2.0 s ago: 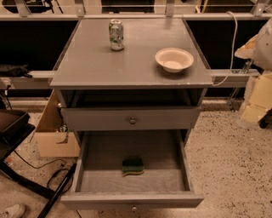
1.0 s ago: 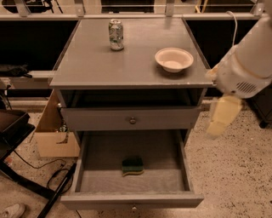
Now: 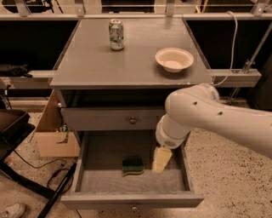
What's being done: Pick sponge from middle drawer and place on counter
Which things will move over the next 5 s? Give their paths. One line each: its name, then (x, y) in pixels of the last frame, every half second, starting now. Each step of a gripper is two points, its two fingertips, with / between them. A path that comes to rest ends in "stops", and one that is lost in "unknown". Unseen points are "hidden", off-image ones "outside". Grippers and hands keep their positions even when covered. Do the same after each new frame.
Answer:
green and yellow sponge: (133, 166) (133, 166) (133, 166) (133, 166) (133, 166) (133, 166) (133, 166) (133, 167) (133, 167) (134, 172) (134, 187)
robot gripper with yellow fingers: (156, 172)/(159, 126) (151, 174)/(153, 131) (146, 177)/(148, 136) (141, 180)/(142, 141) (136, 183)/(136, 147) (132, 184)/(132, 150) (130, 184)/(131, 154) (131, 179)/(132, 159) (131, 175)/(132, 162) (132, 181)/(131, 167) (133, 198)/(129, 182)

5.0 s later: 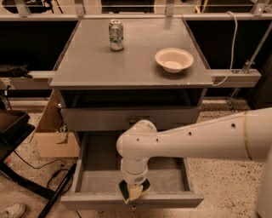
green and yellow sponge: (134, 187) (130, 157) (126, 127) (122, 102) (120, 85) (115, 67) (105, 47) (104, 57) (105, 61) (106, 65) (107, 68)
robot gripper with yellow fingers: (133, 198)/(129, 182) (130, 169)/(123, 152) (126, 140)/(117, 121) (123, 115)/(113, 95) (120, 97)/(110, 78) (116, 79)/(105, 61) (108, 57)/(97, 41) (107, 66)/(98, 50) (106, 70)/(98, 53) (109, 74)/(93, 51) (114, 69)/(86, 32)

